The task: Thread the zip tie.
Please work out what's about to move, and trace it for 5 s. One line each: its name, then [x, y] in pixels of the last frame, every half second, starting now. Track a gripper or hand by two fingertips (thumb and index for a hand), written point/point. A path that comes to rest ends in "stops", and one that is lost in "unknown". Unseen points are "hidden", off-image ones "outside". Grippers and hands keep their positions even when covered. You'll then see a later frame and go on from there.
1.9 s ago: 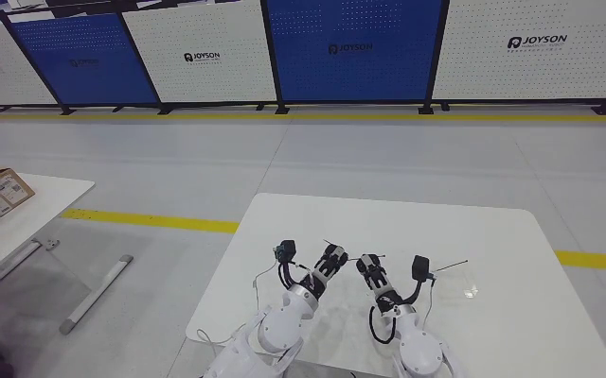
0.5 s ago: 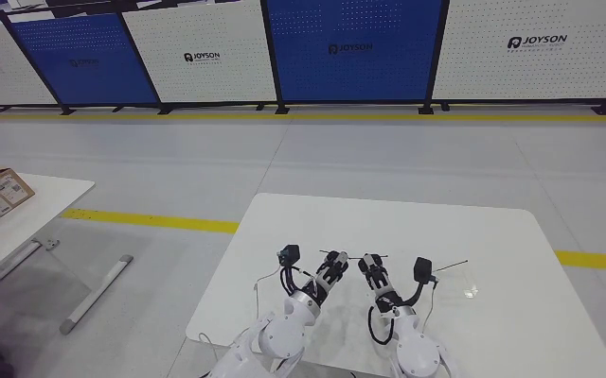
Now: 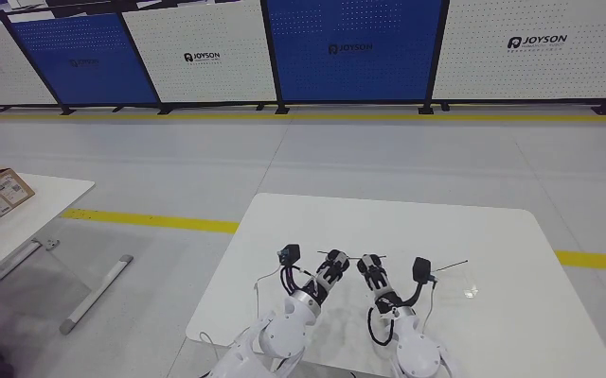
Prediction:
black zip tie (receiving): [333, 254] [334, 255] [334, 255] [334, 255] [335, 255] [336, 254] [338, 252] [337, 253] [336, 253] [331, 247] [328, 241]
black zip tie (inserted): [367, 258] [365, 258] [365, 259] [365, 259] [364, 258] [364, 258] [365, 258] [364, 257] [364, 258] [360, 250] [357, 242]
robot's left gripper: [344, 251]/[345, 251] [345, 253]/[346, 252] [343, 250]/[343, 250] [346, 253]/[346, 253] [348, 255]/[348, 255] [347, 253]/[347, 253] [334, 255]/[347, 245] [341, 251]/[343, 249] [343, 251]/[343, 251] [342, 251]/[342, 251] [331, 236]/[331, 236]
robot's right gripper: [364, 255]/[364, 255] [362, 255]/[362, 256] [362, 255]/[362, 256] [362, 255]/[362, 256] [360, 255]/[360, 255] [361, 255]/[361, 255] [362, 255]/[362, 255] [361, 254]/[361, 255] [360, 255]/[360, 255] [357, 255]/[358, 256] [362, 248]/[369, 273]

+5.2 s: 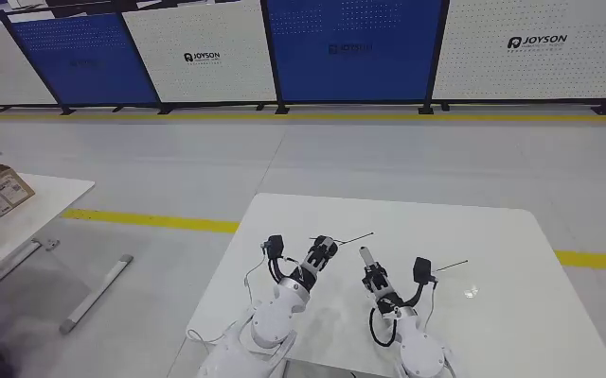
black zip tie (receiving): [327, 239] [323, 234] [323, 234] [325, 235] [328, 239] [331, 242] [337, 248] [341, 253] stops
black zip tie (inserted): [356, 239] [351, 230] [351, 229] [353, 231] [357, 235] [361, 239] [366, 247] [371, 255] [370, 255] [363, 253] [361, 254]
robot's left gripper: [331, 236]/[331, 236] [326, 231]/[326, 231] [324, 230]/[324, 230] [328, 235]/[328, 234] [333, 240]/[333, 240] [335, 240]/[335, 239] [341, 245]/[341, 245] [346, 251]/[346, 251] stops
robot's right gripper: [362, 248]/[370, 274] [357, 250]/[379, 270] [348, 263]/[382, 271] [349, 265]/[390, 267] [340, 272]/[383, 268] [345, 268]/[386, 267] [347, 262]/[368, 261] [349, 261]/[365, 259] [347, 260]/[362, 258] [354, 259]/[355, 259] [353, 259]/[353, 259]

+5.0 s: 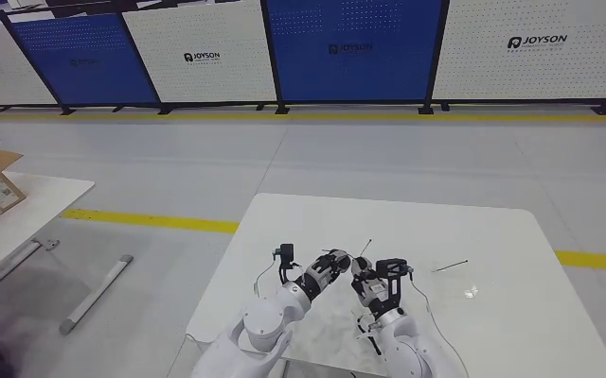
black zip tie (receiving): [340, 252] [342, 251] [340, 250] [337, 249] [333, 246] [327, 239] [328, 240] [331, 242] [335, 246] stops
black zip tie (inserted): [361, 254] [358, 258] [351, 258] [347, 260] [342, 258] [339, 251] [341, 251] [344, 253] [347, 257] stops
robot's left gripper: [345, 250]/[345, 249] [347, 249]/[347, 249] [346, 247]/[346, 247] [343, 245]/[343, 244] [340, 245]/[340, 244] [330, 237]/[330, 237] [323, 234]/[323, 234] [338, 241]/[338, 241] [339, 244]/[339, 244] stops
robot's right gripper: [353, 259]/[353, 259] [351, 260]/[352, 260] [349, 262]/[349, 262] [344, 264]/[344, 264] [341, 263]/[342, 263] [341, 266]/[374, 264] [398, 271]/[431, 272] [350, 270]/[386, 268] [339, 264]/[365, 261] [336, 261]/[357, 258] [346, 259]/[346, 258]

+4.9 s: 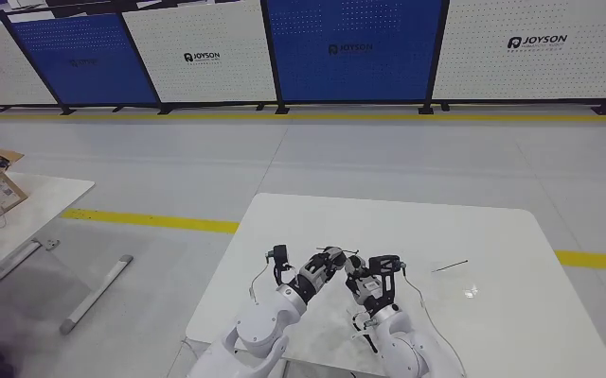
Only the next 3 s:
black zip tie (receiving): [336, 249] [335, 249] [336, 248] [332, 243] [318, 237] [303, 235] [296, 236]
black zip tie (inserted): [347, 261] [346, 264] [350, 262] [348, 257] [331, 248] [314, 245] [309, 246]
robot's left gripper: [340, 246]/[340, 246] [341, 245]/[341, 245] [342, 245]/[342, 244] [333, 238]/[333, 238] [324, 235]/[324, 234] [299, 233]/[299, 232] [298, 232]/[298, 232]
robot's right gripper: [346, 259]/[346, 258] [343, 260]/[344, 260] [344, 260]/[344, 260] [350, 260]/[350, 260] [379, 260]/[402, 259] [462, 276]/[477, 284] [473, 273]/[481, 284]

